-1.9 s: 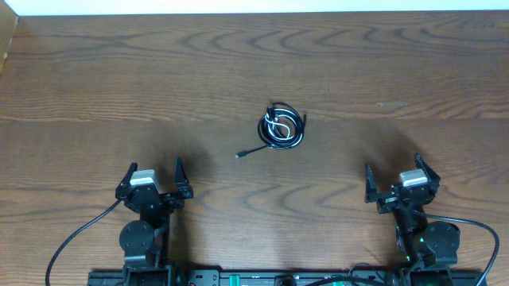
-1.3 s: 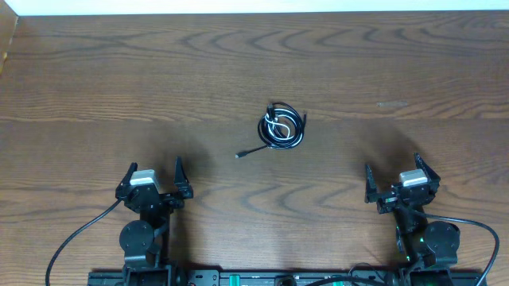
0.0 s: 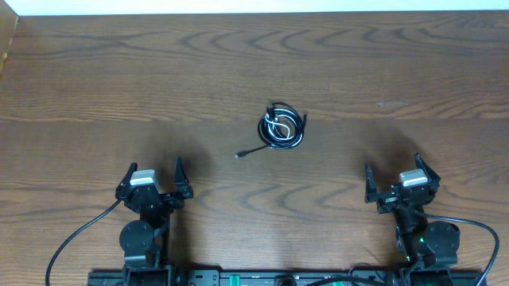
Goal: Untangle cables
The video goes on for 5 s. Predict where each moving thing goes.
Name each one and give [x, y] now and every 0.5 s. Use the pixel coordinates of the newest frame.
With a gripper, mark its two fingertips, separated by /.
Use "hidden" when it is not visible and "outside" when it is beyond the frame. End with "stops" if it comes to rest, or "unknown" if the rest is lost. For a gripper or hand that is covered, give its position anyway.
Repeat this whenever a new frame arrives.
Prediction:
black cable: [280, 127] [280, 127] [280, 127] [280, 127] [280, 127] [280, 127] [280, 127] [280, 127] [280, 127] [284, 130] [288, 135]
white cable: [281, 126] [281, 126] [281, 126] [281, 126] [281, 126] [281, 126] [281, 126] [281, 126] [281, 126] [284, 130] [289, 135]
robot's left gripper: [137, 164]/[178, 160] [137, 164]/[178, 160] [137, 164]/[178, 160] [140, 171]/[180, 166] [137, 165]/[178, 158] [152, 176]/[191, 170] [168, 135]/[206, 133] [229, 115]/[264, 122] [246, 126]/[277, 128] [258, 134]/[280, 135] [271, 135]/[272, 135]
robot's right gripper: [367, 165]/[412, 155] [367, 165]/[412, 155] [368, 165]/[413, 155] [371, 165]/[416, 158] [376, 166]/[420, 162] [374, 161]/[417, 158] stops

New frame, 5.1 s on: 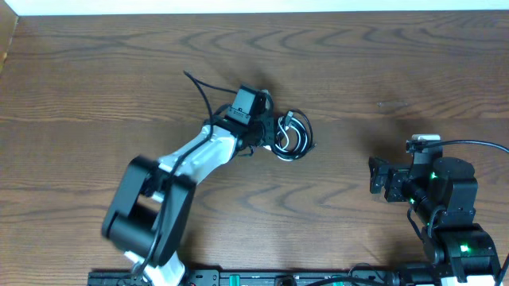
black cable: [289, 136] [297, 131] [299, 133] [306, 141] [310, 147] [308, 145] [308, 147] [307, 147] [307, 146] [301, 145] [299, 146]
white cable: [289, 136] [304, 128] [303, 129] [308, 136] [314, 140] [314, 136] [311, 138] [310, 137] [310, 137] [304, 136] [304, 136]
robot's left gripper: [271, 131]/[273, 131] [266, 128]/[268, 129] [272, 128]/[273, 128] [292, 141]/[293, 142] [302, 146]/[303, 147] [302, 130]/[303, 131] [295, 134]/[297, 134] [294, 133]/[295, 134] [293, 132]/[294, 133] [275, 132]/[276, 132] [270, 131]/[271, 131]
robot's right gripper: [371, 158]/[413, 158] [371, 157]/[414, 157] [371, 157]/[414, 157] [364, 155]/[405, 151] [338, 150]/[369, 141] [327, 149]/[354, 138] [327, 149]/[354, 138] [327, 150]/[354, 139] [328, 149]/[355, 139] [311, 151]/[341, 136] [309, 149]/[336, 137]

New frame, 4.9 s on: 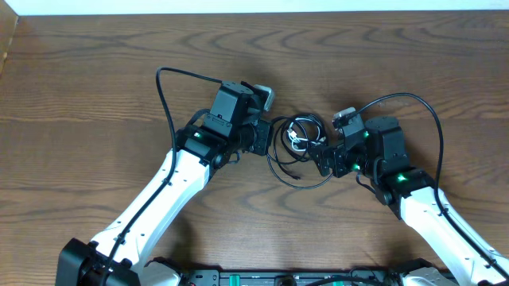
black cable: [299, 146] [298, 147] [298, 146] [296, 142] [302, 134] [301, 144] [302, 149] [302, 155] [302, 159] [302, 159] [307, 151]
white cable: [304, 136] [303, 137] [304, 137] [308, 133] [307, 127] [293, 143] [298, 149] [302, 155] [306, 160] [306, 160] [314, 154]
robot's left gripper: [270, 130]/[272, 130] [269, 132]/[271, 132] [268, 131]/[270, 132] [261, 122]/[263, 123] [230, 117]/[232, 117] [221, 121]/[235, 122] [217, 127]/[240, 130] [221, 130]/[250, 134] [243, 141]/[269, 147] [243, 141]/[270, 147] [245, 137]/[272, 142]
robot's right gripper: [309, 149]/[336, 137] [309, 150]/[336, 138] [314, 152]/[331, 144] [330, 144]/[330, 144] [398, 92]/[398, 92] [411, 117]/[411, 117] [401, 122]/[411, 123] [338, 124]/[366, 116] [319, 128]/[341, 122] [313, 131]/[328, 129] [324, 101]/[324, 101]

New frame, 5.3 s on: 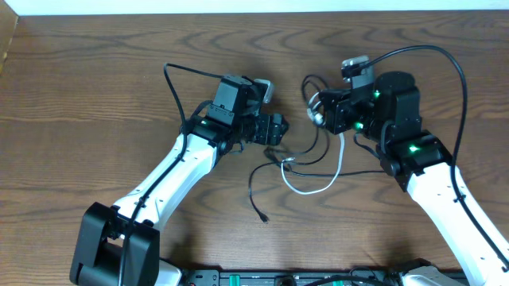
black cable: [309, 146] [298, 151] [289, 153] [291, 143] [290, 138] [285, 137] [285, 133] [287, 132] [288, 123] [295, 126] [301, 131]
white cable: [318, 151] [306, 153] [297, 156] [297, 162] [289, 164] [284, 161] [287, 154] [302, 136] [334, 118] [336, 117] [335, 124]
robot's left gripper: [261, 120]/[287, 127] [275, 113]/[302, 121] [276, 107]/[278, 107] [276, 79]/[278, 80] [283, 88]/[284, 89] [282, 75]/[284, 76] [283, 71]/[284, 72] [257, 102]/[259, 102] [203, 95]/[205, 95] [222, 116]/[223, 116] [231, 120]/[232, 120]
robot's right gripper: [320, 94]/[320, 94] [300, 102]/[300, 102] [297, 107]/[297, 107] [338, 110]/[362, 110] [301, 111]/[330, 104] [299, 135]/[324, 131] [304, 147]/[319, 145] [344, 125]/[345, 125] [374, 112]/[375, 112] [385, 115]/[386, 115] [370, 116]/[371, 116]

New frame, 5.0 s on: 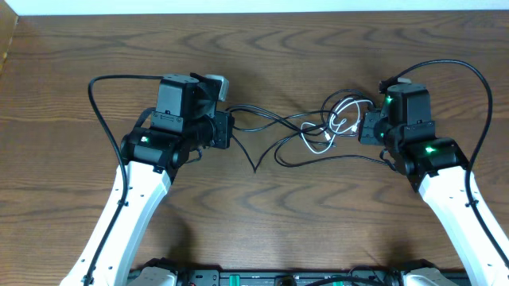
white cable: [335, 124] [323, 134] [328, 121] [328, 121] [327, 121] [325, 122] [322, 123] stops
robot's left gripper: [231, 120]/[232, 120] [226, 133]/[246, 136] [224, 134]/[250, 138] [224, 134]/[250, 138] [224, 134]/[250, 138] [225, 129]/[251, 133] [249, 110]/[277, 119] [258, 118]/[285, 127] [255, 125]/[283, 133] [274, 134]/[300, 146] [275, 135]/[301, 146]
robot's right gripper: [370, 116]/[371, 116] [359, 105]/[373, 106] [341, 125]/[361, 124] [335, 108]/[354, 106] [343, 108]/[343, 108] [331, 88]/[331, 88] [342, 62]/[342, 62] [347, 85]/[361, 84] [329, 93]/[344, 93] [319, 105]/[331, 104] [324, 107]/[324, 107]

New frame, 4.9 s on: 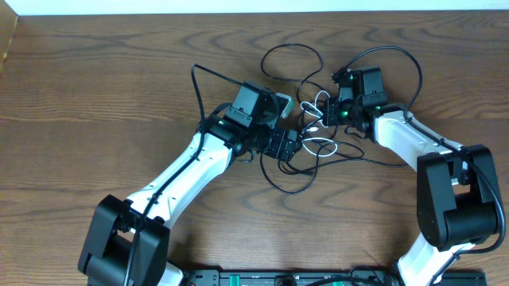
black cable: [308, 132] [309, 132] [310, 136] [310, 142] [308, 147] [300, 145] [287, 141] [290, 130] [304, 132] [316, 137] [316, 137]
white cable: [319, 124] [322, 116] [324, 104] [322, 92] [321, 90] [317, 92] [309, 91] [362, 103] [373, 116] [371, 126] [368, 128]
robot's left gripper: [275, 135]/[301, 146] [275, 135]/[301, 146] [275, 126]/[305, 139] [278, 118]/[310, 129] [284, 117]/[312, 128] [309, 120]/[314, 123] [273, 127]/[274, 127] [224, 120]/[225, 120] [229, 115]/[230, 115] [270, 127]/[301, 138] [287, 124]/[314, 137]
robot's right gripper: [324, 108]/[324, 108] [336, 82]/[336, 82] [335, 74]/[335, 74] [324, 59]/[324, 59] [322, 40]/[322, 40] [320, 43]/[320, 43] [343, 45]/[343, 45] [461, 76]/[461, 76] [481, 81]/[481, 81] [432, 79]/[432, 79] [416, 80]/[416, 80]

